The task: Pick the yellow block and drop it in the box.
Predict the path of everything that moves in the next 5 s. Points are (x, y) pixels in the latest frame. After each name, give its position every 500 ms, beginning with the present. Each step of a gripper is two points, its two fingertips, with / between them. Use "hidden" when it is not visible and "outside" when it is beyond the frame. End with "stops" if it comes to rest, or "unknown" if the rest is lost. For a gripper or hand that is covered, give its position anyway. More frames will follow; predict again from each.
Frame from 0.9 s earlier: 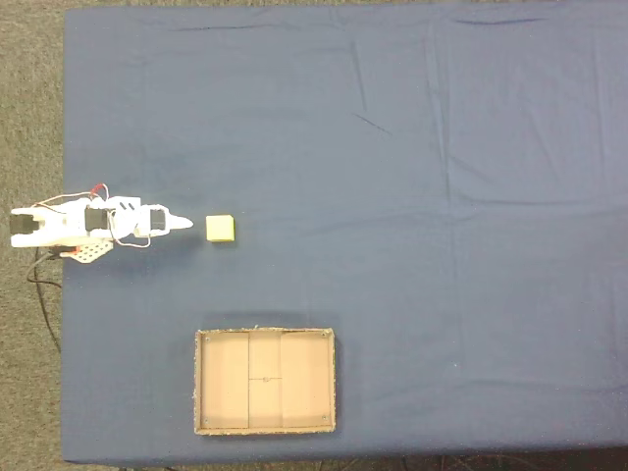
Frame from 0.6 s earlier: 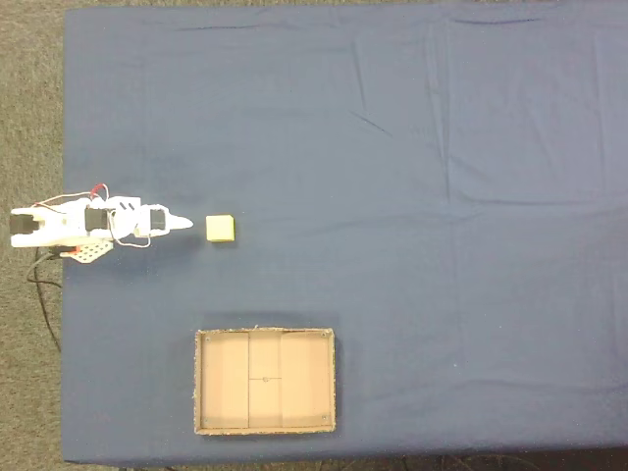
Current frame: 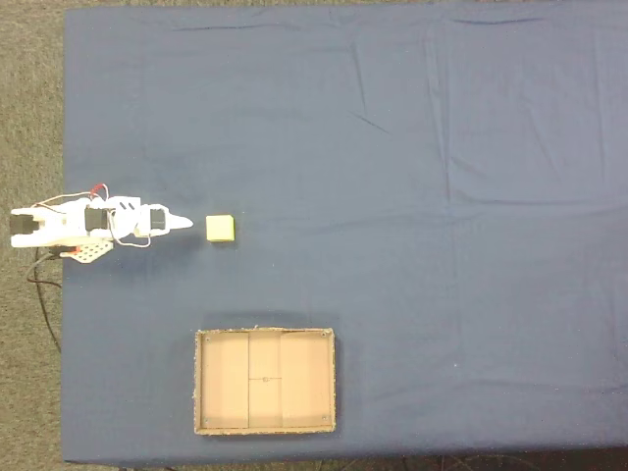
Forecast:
yellow block: (220, 229) (220, 229) (220, 229) (217, 228) (219, 253) (239, 338) (260, 380) (266, 381) stops
gripper: (194, 223)/(194, 223) (199, 232)/(168, 237) (204, 227)/(167, 235) (208, 228)/(188, 233) (219, 233)/(201, 237) (241, 374)/(228, 368) (253, 366)/(236, 363) (247, 352)/(232, 347) (198, 221)/(198, 221) stops

